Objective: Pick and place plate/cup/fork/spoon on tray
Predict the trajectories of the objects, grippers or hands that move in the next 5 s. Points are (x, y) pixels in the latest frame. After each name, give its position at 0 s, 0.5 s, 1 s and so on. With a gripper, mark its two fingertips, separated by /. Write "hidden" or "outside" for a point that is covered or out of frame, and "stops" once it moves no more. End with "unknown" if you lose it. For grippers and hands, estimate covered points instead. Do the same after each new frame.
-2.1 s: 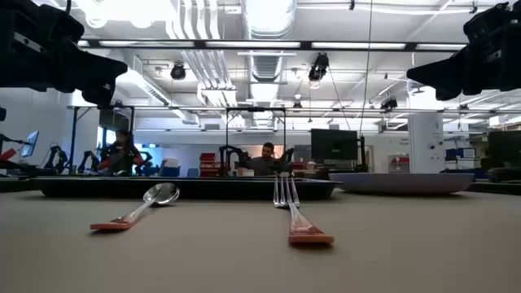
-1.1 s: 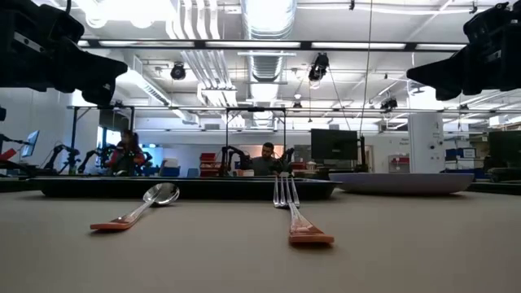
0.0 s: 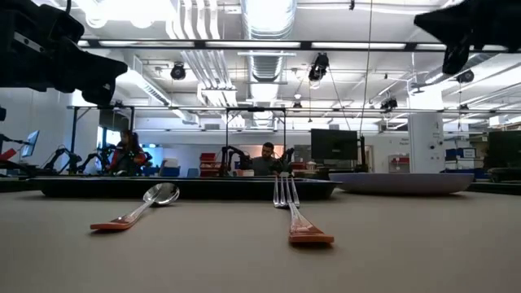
robot's left gripper: (122, 75)/(122, 75) (123, 17)/(123, 17) (125, 10)/(125, 10) (139, 11)/(139, 11) outside outside outside outside outside outside outside
robot's right gripper: (408, 26)/(408, 27) outside outside outside outside/(388, 5) (374, 46)/(378, 53) (336, 117)/(341, 123) (350, 141)/(354, 146) (399, 123)/(402, 126) (433, 148)/(438, 151) (438, 169)/(443, 171)

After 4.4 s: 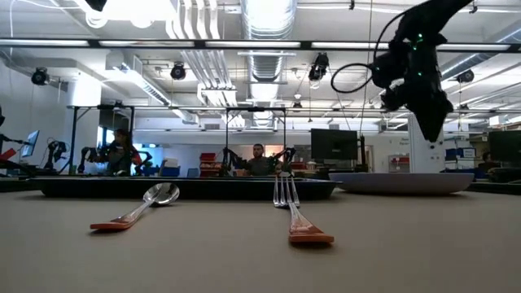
lavender plate: (401, 183) (401, 183) (401, 183) (401, 180) (400, 176) (400, 173) (395, 170) (391, 168) (386, 175) (379, 173) (363, 133)
robot's right gripper: (428, 141)/(432, 144) (439, 167)/(444, 169) (426, 171)/(433, 173) (417, 173)/(426, 174) (411, 175)/(422, 176) (414, 182)/(425, 182) (404, 170)/(415, 170) (414, 192)/(425, 191) (414, 190)/(422, 190) (414, 180)/(414, 180) (401, 123)/(401, 123)

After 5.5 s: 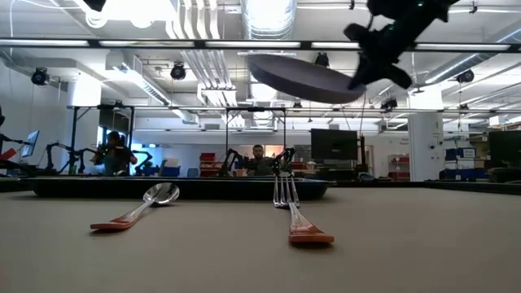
lavender plate: (305, 79) (245, 122) (228, 165) (217, 160) (206, 154) (195, 149) (194, 161) (193, 173) (189, 178) stops
robot's right gripper: (348, 88)/(348, 88) (292, 123)/(292, 123) (278, 162)/(278, 162) (282, 167)/(282, 167) (267, 159)/(267, 159) (248, 146)/(248, 146) (243, 179)/(243, 179) (246, 177)/(246, 177) (237, 165)/(241, 168) (266, 151)/(271, 153) (298, 184)/(299, 184)

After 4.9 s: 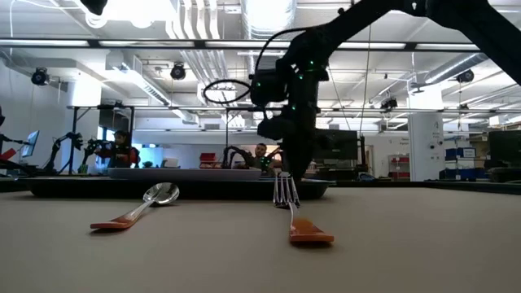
lavender plate: (185, 178) (204, 178) (218, 178) (233, 178) (242, 178) stops
black tray: (177, 188) (200, 188) (217, 188) (234, 189) (244, 189) stops
robot's left gripper: outside outside outside (145, 19)/(145, 19) (146, 38)/(146, 38) (77, 36)/(77, 36) outside outside outside outside outside
robot's right gripper: (294, 179)/(294, 179) (325, 193)/(325, 193) (359, 184)/(359, 184) (332, 99)/(332, 99) (343, 3)/(343, 4) (338, 4)/(338, 4) outside outside stops

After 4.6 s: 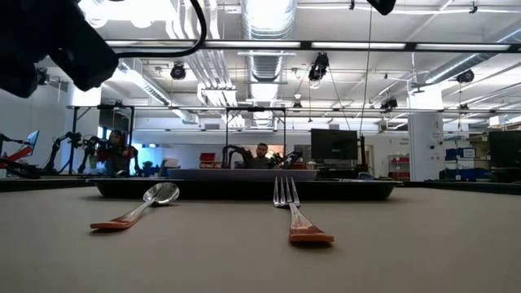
grey cup: hidden hidden hidden (183, 97) (177, 145) (168, 156) (170, 159) (176, 160) stops
robot's left gripper: outside outside (136, 48)/(136, 48) (171, 99)/(171, 99) (169, 139)/(169, 139) (160, 149)/(160, 149) (163, 151)/(163, 151) (165, 149)/(166, 149) (176, 128)/(179, 128) (195, 54)/(198, 50) (172, 6)/(175, 1)
robot's right gripper: outside outside outside (340, 7)/(340, 7) (340, 8)/(340, 8) (340, 8)/(340, 8) (340, 8)/(340, 8) (340, 8)/(340, 8) (340, 9)/(340, 9) (345, 14)/(345, 15) (368, 77)/(368, 77)

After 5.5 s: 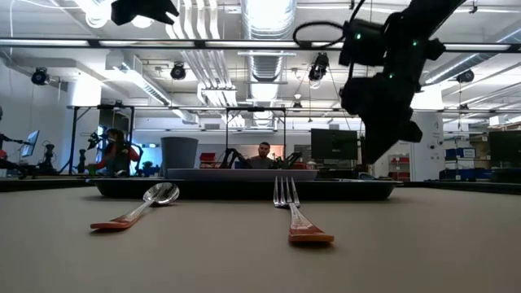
lavender plate: (242, 178) (242, 178) (259, 178) stops
black tray: (244, 189) (244, 189) (264, 190) stops
robot's left gripper: (173, 21)/(176, 15) (178, 20)/(181, 14) (179, 20)/(182, 14) (180, 22)/(183, 16) (182, 25)/(185, 19) (181, 24)/(185, 18) (180, 22)/(183, 16) (170, 28)/(172, 24) (165, 28)/(167, 23) (163, 27)/(164, 23) (156, 22)/(157, 18)
robot's right gripper: (366, 155)/(366, 155) (369, 183)/(369, 183) (391, 183)/(391, 183) (349, 116)/(349, 116) outside outside outside (327, 46)/(345, 62) (312, 136)/(335, 146) (269, 129)/(301, 144) (268, 175)/(307, 190)

